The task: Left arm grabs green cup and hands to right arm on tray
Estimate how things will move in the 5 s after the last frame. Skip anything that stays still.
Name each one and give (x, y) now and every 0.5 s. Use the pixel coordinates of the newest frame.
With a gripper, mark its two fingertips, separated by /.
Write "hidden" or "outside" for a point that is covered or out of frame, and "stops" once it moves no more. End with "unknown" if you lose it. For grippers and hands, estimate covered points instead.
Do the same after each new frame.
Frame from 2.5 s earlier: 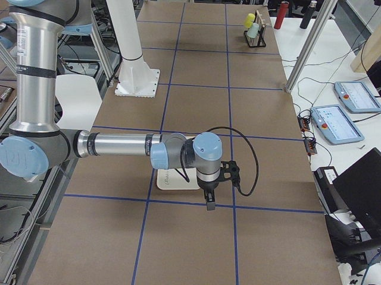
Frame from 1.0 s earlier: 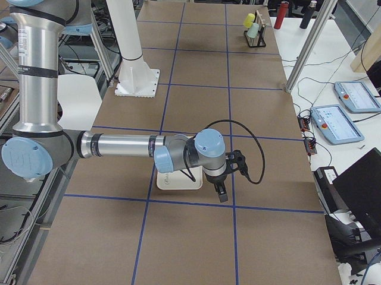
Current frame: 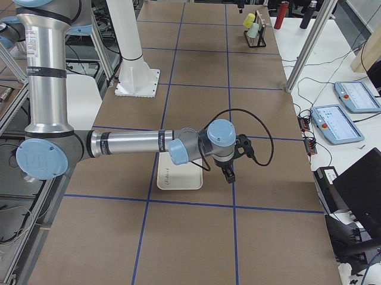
robot's left gripper: (242, 11)/(240, 15) (249, 20)/(250, 26) (251, 26)/(252, 31) (253, 25)/(253, 31) (255, 24)/(255, 30) (254, 25)/(255, 31) (253, 26)/(254, 32) (253, 26)/(253, 32) (253, 27)/(254, 32) (255, 25)/(255, 29) (257, 22)/(257, 26)

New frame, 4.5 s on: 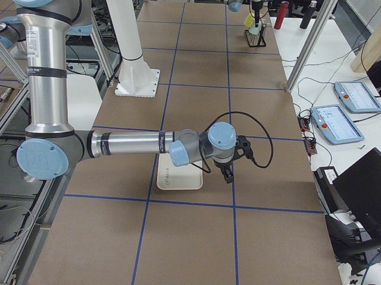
pale green cup: (255, 27) (256, 24) (256, 20) (256, 15) (256, 11) (252, 20) (248, 26) (245, 31) (241, 34) (237, 37) (229, 36)
robot's left gripper: (255, 24)/(255, 29) (257, 21)/(257, 25) (254, 17)/(254, 21) (257, 8)/(257, 10) (255, 8)/(257, 9) (251, 19)/(253, 20) (246, 29)/(248, 28) (243, 31)/(246, 30) (240, 33)/(243, 32) (235, 37)/(239, 33) (229, 33)/(233, 26)
robot's right gripper: (219, 159)/(227, 178) (219, 160)/(227, 178) (219, 160)/(227, 178) (219, 159)/(227, 178) (218, 152)/(226, 171) (226, 130)/(231, 149) (232, 107)/(235, 126) (236, 83)/(236, 100) (225, 62)/(223, 78) (214, 49)/(212, 66) (208, 37)/(205, 54)

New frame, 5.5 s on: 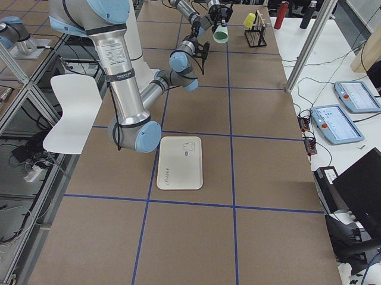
pale green cup: (221, 34) (218, 34) (215, 34) (212, 34) (209, 35) (207, 37) (205, 38) (205, 39) (205, 39) (205, 39) (210, 47)
robot's left gripper: (220, 36)/(224, 28) (215, 34)/(220, 25) (214, 33)/(218, 24) (211, 36)/(215, 27) (206, 38)/(211, 29) (202, 38)/(207, 30) (200, 40)/(204, 31) (198, 41)/(202, 32) (196, 38)/(200, 29) stops
robot's right gripper: (200, 25)/(197, 41) (201, 25)/(199, 38) (204, 27)/(201, 40) (206, 27)/(204, 40) (208, 26)/(205, 38) (209, 27)/(207, 37) (209, 29)/(207, 35) (209, 29)/(207, 35) (209, 31)/(208, 37) (207, 32)/(207, 34) (206, 33)/(206, 33)

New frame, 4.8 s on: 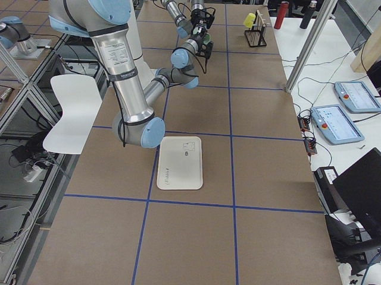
pale green cup: (205, 39) (216, 59) (228, 80) (234, 102) (224, 128) (213, 154) (208, 155) (203, 150) (198, 145) (196, 145) (194, 147)
robot's left gripper: (195, 40)/(200, 29) (194, 40)/(200, 28) (200, 39)/(204, 28) (208, 33)/(209, 27) (211, 20)/(209, 21) (208, 6)/(203, 11) (203, 3)/(199, 7) (202, 3)/(198, 8) (198, 1)/(194, 6) outside outside
robot's right gripper: (206, 32)/(206, 33) (210, 36)/(210, 37) (232, 58)/(232, 59) (238, 100)/(238, 101) (223, 140)/(223, 141) (214, 151)/(214, 152) (210, 141)/(210, 142) (202, 134)/(203, 135) (199, 137)/(199, 138) (200, 136)/(200, 137) (196, 138)/(196, 138)

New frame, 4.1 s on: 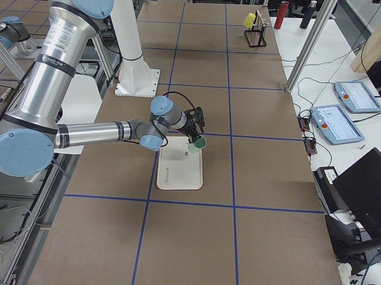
pale green cup: (197, 144) (195, 146) (194, 147) (192, 149) (189, 149) stops
robot's left gripper: outside/(194, 5) outside outside stops
robot's right gripper: (199, 137)/(199, 138) (199, 136)/(200, 137) (195, 139)/(195, 140) (194, 141)/(194, 142) (191, 142)/(191, 143) (189, 139)/(189, 140) (187, 138)/(188, 140) (186, 134)/(188, 144) (184, 126)/(187, 139) (191, 130)/(195, 144) (199, 137)/(203, 153)

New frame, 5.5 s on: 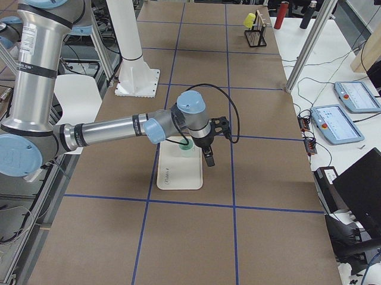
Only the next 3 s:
robot's right gripper: (207, 148)/(212, 165) (204, 163)/(207, 182) (192, 171)/(191, 192) (195, 170)/(194, 191) stops

